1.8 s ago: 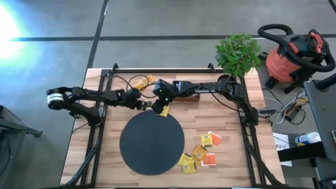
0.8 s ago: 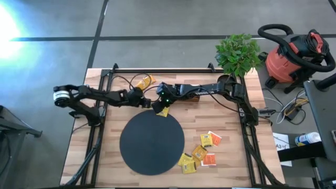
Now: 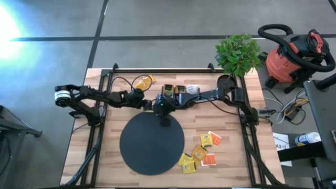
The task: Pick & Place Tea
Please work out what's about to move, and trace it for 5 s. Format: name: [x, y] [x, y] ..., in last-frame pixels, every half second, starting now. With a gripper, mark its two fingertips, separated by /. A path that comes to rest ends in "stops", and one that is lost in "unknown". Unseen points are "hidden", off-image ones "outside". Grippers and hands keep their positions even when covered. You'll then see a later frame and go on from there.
green tea bag: [149, 108] [149, 109] [149, 110] [150, 110] hidden hidden [161, 112] [177, 123] [173, 123] [168, 126] [163, 128]
robot's left gripper: [147, 105]/[150, 105] [148, 106]/[151, 106] [148, 107]/[151, 107] [149, 107]/[152, 107] [149, 107]/[152, 108] [149, 100]/[152, 101] [147, 98]/[150, 100] [149, 110]/[152, 113] [149, 110]/[152, 113] [149, 110]/[152, 113] [148, 117]/[151, 120]
robot's right gripper: [156, 115]/[156, 111] [157, 116]/[156, 111] [156, 115]/[156, 111] [155, 116]/[154, 112] [154, 114]/[153, 113] [156, 111]/[156, 111] [161, 108]/[161, 108] [176, 120]/[176, 120] [172, 120]/[172, 120] [167, 119]/[167, 119] [161, 118]/[164, 116]

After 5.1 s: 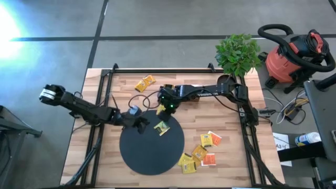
green tea bag: [162, 128] [162, 128] [162, 128] [162, 128] [161, 125] [160, 123] [159, 122] [159, 126] [160, 126] [162, 126] [163, 125]
robot's left gripper: [148, 121]/[150, 123] [161, 134]/[163, 135] [159, 135]/[163, 137] [157, 131]/[160, 133] [152, 123]/[156, 124] [152, 123]/[156, 124] [151, 133]/[154, 134] [153, 130]/[156, 130] [149, 127]/[152, 126] [151, 125]/[154, 124] [154, 123]/[157, 122]
robot's right gripper: [162, 119]/[164, 117] [172, 126]/[172, 123] [175, 127]/[175, 125] [175, 128]/[175, 125] [175, 128]/[175, 125] [174, 128]/[174, 125] [174, 127]/[174, 125] [173, 128]/[173, 126] [165, 131]/[164, 129] [167, 130]/[167, 129] [168, 131]/[168, 129]

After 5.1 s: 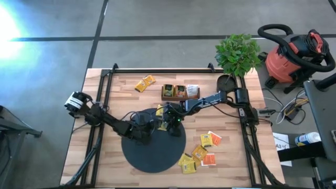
green tea bag: [163, 125] [163, 125] [163, 125] [163, 120] [163, 102] [166, 88] [169, 90] stops
robot's left gripper: [156, 123]/[159, 122] [158, 122]/[161, 122] [161, 123]/[163, 124] [162, 121]/[162, 121] [156, 100]/[156, 100] [164, 84]/[164, 84] [169, 86]/[169, 86] [167, 90]/[167, 90] stops
robot's right gripper: [168, 131]/[168, 129] [168, 131]/[168, 130] [168, 131]/[168, 130] [167, 129]/[167, 128] [174, 110]/[174, 109] [182, 103]/[182, 101] [192, 103]/[193, 102] stops

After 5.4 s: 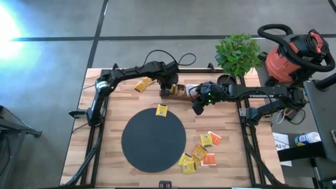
yellow-green tea bag: [162, 110] [162, 110] [162, 110] [162, 110] [162, 110] [162, 110] [164, 110] [167, 111] [168, 111] [168, 111] [170, 104]
robot's left gripper: [168, 84]/[168, 86] [166, 80]/[166, 82] [158, 86]/[159, 88] [163, 119]/[163, 121] [159, 111]/[160, 113] [158, 113]/[159, 115] [158, 114]/[159, 116] [162, 115]/[163, 116] [164, 115]/[165, 117] [165, 115]/[166, 116] [166, 112]/[167, 114]
robot's right gripper: [192, 102]/[192, 101] [192, 102]/[192, 101] [191, 102]/[192, 101] [191, 102]/[192, 101] [183, 109]/[183, 108] [176, 115]/[177, 114] [175, 116]/[176, 115] [173, 113]/[174, 112] [172, 111]/[175, 110] [170, 110]/[172, 109] [171, 110]/[171, 110]

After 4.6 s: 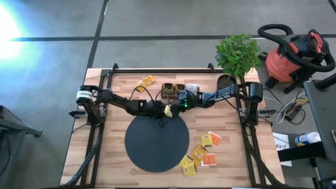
yellow-green tea bag: [168, 111] [171, 103] [174, 95] [173, 86] [171, 78] [169, 77] [169, 74] stops
robot's left gripper: [165, 115]/[166, 116] [164, 109]/[166, 111] [155, 101]/[157, 101] [162, 93]/[163, 93] [161, 82]/[162, 81] [159, 80]/[160, 79] [159, 80]/[160, 79] [158, 78]/[160, 76] [162, 79]/[163, 76] [164, 77]/[165, 74] [164, 75]/[165, 73]
robot's right gripper: [170, 110]/[172, 110] [170, 109]/[170, 109] [169, 104]/[169, 104] [175, 83]/[175, 83] [169, 82]/[169, 82] [171, 77]/[171, 77] stops

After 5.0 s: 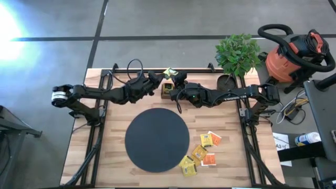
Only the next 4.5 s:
yellow-green tea bag: [169, 74] [168, 73] [165, 72] [160, 85] [160, 100] [162, 97] [165, 95] [167, 92] stops
robot's left gripper: [164, 75]/[165, 73] [165, 74]/[165, 74] [162, 69]/[162, 69] [159, 88]/[159, 88] [159, 99]/[159, 99] [157, 99]/[157, 99] [163, 98]/[163, 98] stops
robot's right gripper: [171, 76]/[171, 76] [170, 77]/[170, 76] [170, 77]/[170, 76] [170, 96]/[170, 94] [165, 100]/[165, 98] stops

